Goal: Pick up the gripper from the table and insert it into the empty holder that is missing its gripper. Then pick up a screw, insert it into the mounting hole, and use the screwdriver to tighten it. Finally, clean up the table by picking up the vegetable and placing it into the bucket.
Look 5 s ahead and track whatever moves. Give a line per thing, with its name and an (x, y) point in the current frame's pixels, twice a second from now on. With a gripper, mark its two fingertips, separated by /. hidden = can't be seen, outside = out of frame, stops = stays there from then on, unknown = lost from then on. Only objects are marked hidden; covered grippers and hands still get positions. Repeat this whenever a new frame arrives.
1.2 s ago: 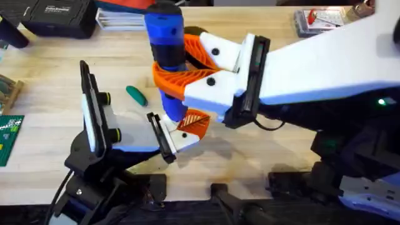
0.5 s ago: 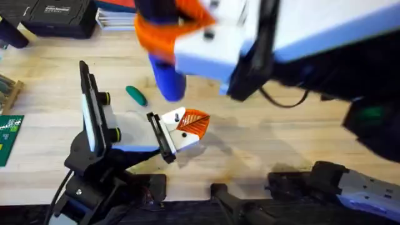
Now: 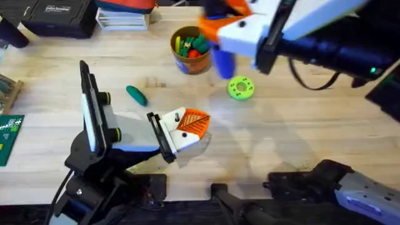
blue electric screwdriver: (219, 34) (264, 57) (290, 68) (286, 63) (283, 59) stops
green toy cucumber: (136, 96) (136, 96) (136, 96) (136, 96) (136, 96) (136, 96) (136, 96) (136, 96) (137, 95) (157, 47) (184, 45)
left gripper: (209, 115)/(210, 117) (209, 115)/(210, 117) (207, 112)/(212, 120) (203, 104)/(217, 129) (184, 89)/(209, 117) (143, 66)/(182, 74) (118, 88)/(156, 64) (126, 105)/(156, 81) (131, 102)/(148, 91) (151, 52)/(167, 43) (173, 48)/(196, 35)
right gripper: (199, 21)/(216, 1) (250, 54)/(260, 40) (277, 71)/(284, 61) (269, 67)/(278, 57) (264, 63)/(274, 53) (262, 61)/(274, 52) (249, 63)/(281, 41) stops

